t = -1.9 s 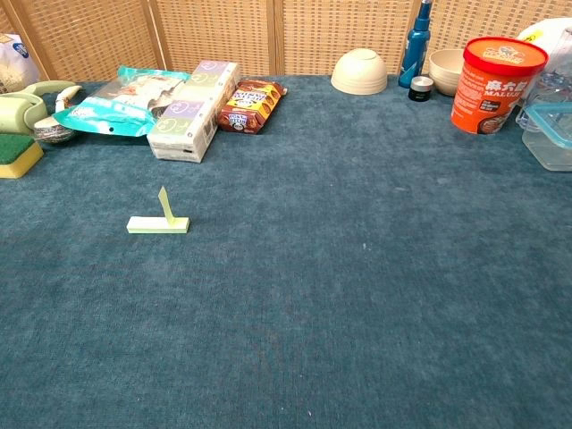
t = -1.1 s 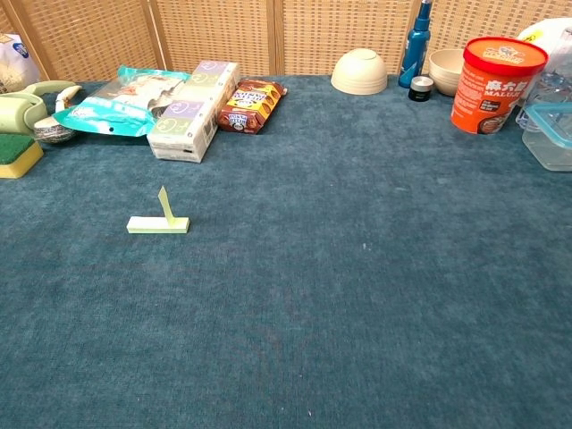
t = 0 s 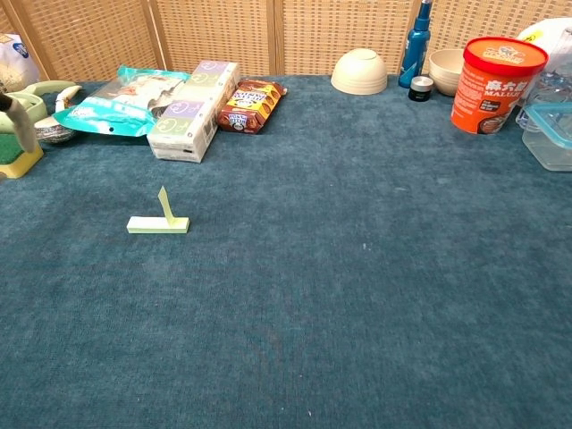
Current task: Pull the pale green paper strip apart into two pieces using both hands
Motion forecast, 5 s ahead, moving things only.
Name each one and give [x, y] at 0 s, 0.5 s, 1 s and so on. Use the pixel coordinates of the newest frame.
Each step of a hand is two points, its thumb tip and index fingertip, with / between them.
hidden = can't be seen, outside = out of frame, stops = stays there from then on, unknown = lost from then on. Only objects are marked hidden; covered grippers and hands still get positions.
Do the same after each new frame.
pale green sticky note pad: [158, 225] [158, 225] [158, 225] [158, 225] [158, 225] [158, 225] [158, 225] [158, 226] [158, 218] [139, 167] [126, 133]
pale green paper strip: [168, 208] [168, 208] [168, 208] [168, 208] [168, 208] [168, 208] [168, 208] [168, 209] [170, 202] [147, 146] [130, 108]
left robot hand: [5, 176]/[30, 151] [51, 199]/[69, 180] [100, 211]/[112, 191] [124, 218]/[133, 200] [134, 230]/[143, 213] [136, 232]/[145, 215] [137, 235]/[147, 217] [140, 234]/[147, 218] [140, 225]/[147, 209] [119, 172]/[130, 156] [103, 137]/[117, 122]

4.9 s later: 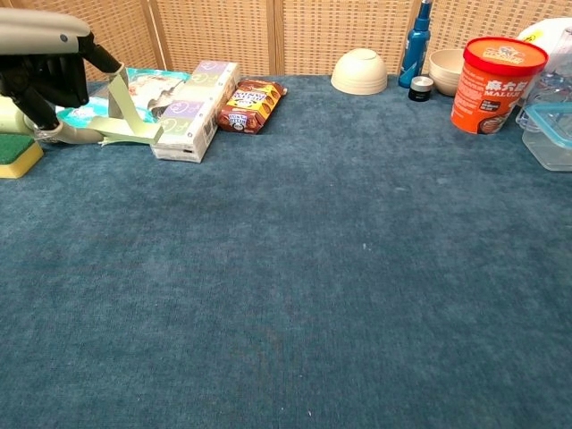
pale green sticky note pad: [125, 131] [127, 136] [134, 137] [150, 123] [156, 124] [170, 135] [191, 148] [206, 157] [218, 158] [223, 164] [230, 166]
pale green paper strip: [130, 108] [130, 109] [142, 109] [157, 97] [165, 99] [179, 110] [203, 124] [219, 135] [231, 135] [236, 141] [236, 146]
left robot hand: [103, 137]/[116, 121] [102, 139]/[118, 124] [110, 139]/[127, 124] [124, 124]/[140, 111] [130, 125]/[147, 112] [143, 135]/[160, 122] [165, 146]/[183, 134] [181, 156]/[198, 145] [192, 156]/[210, 146] [197, 162]/[215, 151] [204, 164]/[222, 152]
right robot hand: outside [521, 135]/[500, 54] [441, 101]/[427, 16] [374, 113]/[350, 44] [366, 131]/[336, 79] [351, 121]/[336, 97] [319, 130]/[296, 94] [297, 126]/[277, 97] [279, 136]/[259, 108] [273, 138]/[253, 111] [266, 144]/[245, 124]

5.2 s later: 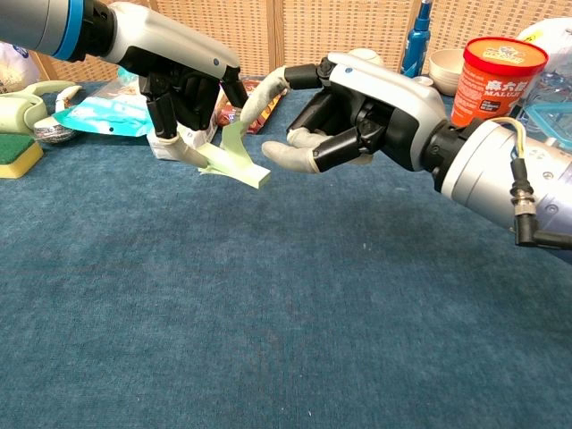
pale green sticky note pad: [233, 166] [229, 170] [225, 171] [233, 169] [233, 167] [233, 168] [232, 171] [234, 172] [232, 172] [228, 166] [191, 171]
pale green paper strip: [236, 148] [240, 148] [236, 148] [244, 147] [249, 149] [252, 150] [252, 154] [253, 155] [252, 153] [253, 148] [277, 139]
left robot hand: [207, 164]/[225, 152] [203, 167]/[221, 156] [198, 168]/[217, 157] [206, 166]/[224, 155] [206, 164]/[224, 153] [206, 165]/[224, 155] [206, 169]/[224, 157] [208, 170]/[226, 158] [206, 171]/[224, 159] [203, 169]/[220, 156] [168, 171]/[185, 160]
right robot hand: [263, 147]/[240, 131] [262, 139]/[240, 123] [272, 134]/[249, 102] [258, 146]/[235, 115] [260, 149]/[245, 129] [259, 145]/[252, 134] [258, 141]/[259, 135] [256, 142]/[262, 137] [256, 142]/[263, 137] [261, 143]/[269, 137] [289, 138]/[295, 131]

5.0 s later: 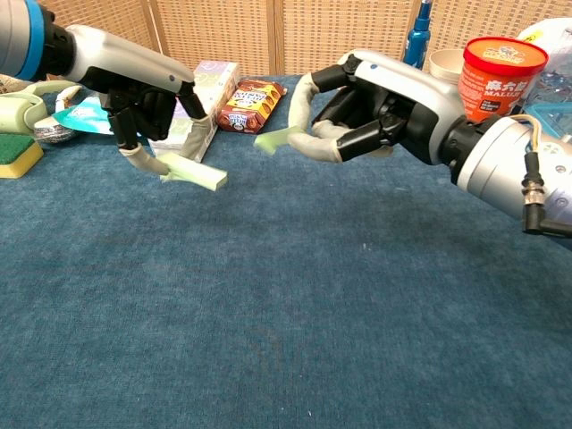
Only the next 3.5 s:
pale green sticky note pad: [191, 171] [164, 164] [156, 170] [174, 196] [193, 223] stops
pale green paper strip: [277, 139] [322, 165] [371, 263] stops
left robot hand: [168, 171]/[185, 160] [144, 165]/[158, 153] [133, 169]/[151, 155] [138, 173]/[172, 153] [120, 158]/[162, 125] outside outside outside
right robot hand: [289, 138]/[295, 131] [333, 139]/[333, 123] [385, 142]/[357, 79] [408, 120]/[384, 51] [423, 112]/[400, 42] [487, 106]/[461, 30] outside outside

